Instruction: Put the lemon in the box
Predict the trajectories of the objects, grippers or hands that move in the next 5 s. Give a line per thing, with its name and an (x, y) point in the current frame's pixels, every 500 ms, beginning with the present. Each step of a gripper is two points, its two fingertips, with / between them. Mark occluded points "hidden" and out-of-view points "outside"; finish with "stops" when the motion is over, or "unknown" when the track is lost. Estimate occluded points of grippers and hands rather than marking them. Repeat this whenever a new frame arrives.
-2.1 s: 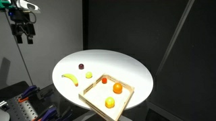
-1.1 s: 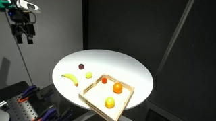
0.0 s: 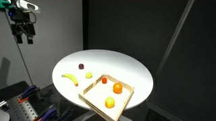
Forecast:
gripper: (30, 44)/(21, 44) (30, 45)/(21, 44) (36, 45)/(27, 43) (46, 46)/(38, 43) (56, 48)/(49, 44) (62, 53)/(55, 49) (64, 57)/(58, 53) (71, 58)/(65, 54) (75, 58)/(69, 55) stops

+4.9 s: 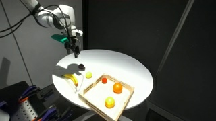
gripper: (76, 58)/(69, 55) (79, 57)/(72, 54) (81, 60)/(74, 56) (82, 63)/(76, 59) (83, 66)/(77, 62) (85, 66)/(80, 63) (89, 68)/(84, 63) (92, 69)/(89, 65) (90, 72)/(89, 67) (90, 73)/(89, 68) (90, 74)/(89, 69)

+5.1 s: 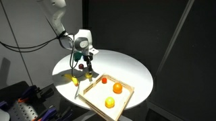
yellow lemon: (89, 75) (89, 76) (89, 76) (89, 76) (87, 72) (86, 64) (86, 58) (86, 56) (87, 54) stops
gripper: (90, 74)/(89, 69) (90, 76)/(89, 71) (91, 78)/(89, 73) (90, 78)/(89, 75) (89, 73)/(88, 70) (87, 65)/(86, 62) (88, 60)/(87, 57) (87, 58)/(87, 54) (88, 56)/(87, 53) stops

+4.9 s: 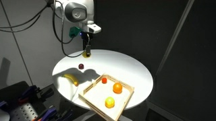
yellow lemon: (87, 54) (92, 54) (96, 58) (100, 64) (103, 69) (105, 74) (105, 80) (105, 84) (104, 84) (104, 85) (103, 87)
gripper: (88, 57)/(87, 53) (93, 57)/(93, 53) (97, 60)/(97, 57) (100, 67)/(101, 63) (104, 72)/(105, 67) (106, 77)/(107, 72) (106, 80)/(107, 76) (106, 81)/(107, 74) (104, 79)/(104, 72) (100, 73)/(98, 66) (98, 68)/(94, 63)

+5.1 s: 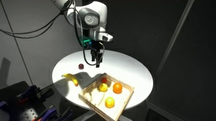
gripper: (97, 67)/(93, 62) (94, 62)/(89, 57) (88, 58)/(82, 53) (85, 56)/(79, 51) (85, 56)/(79, 51) (83, 56)/(77, 51) (79, 55)/(71, 51) (73, 53)/(65, 49) (68, 52)/(60, 47) stops

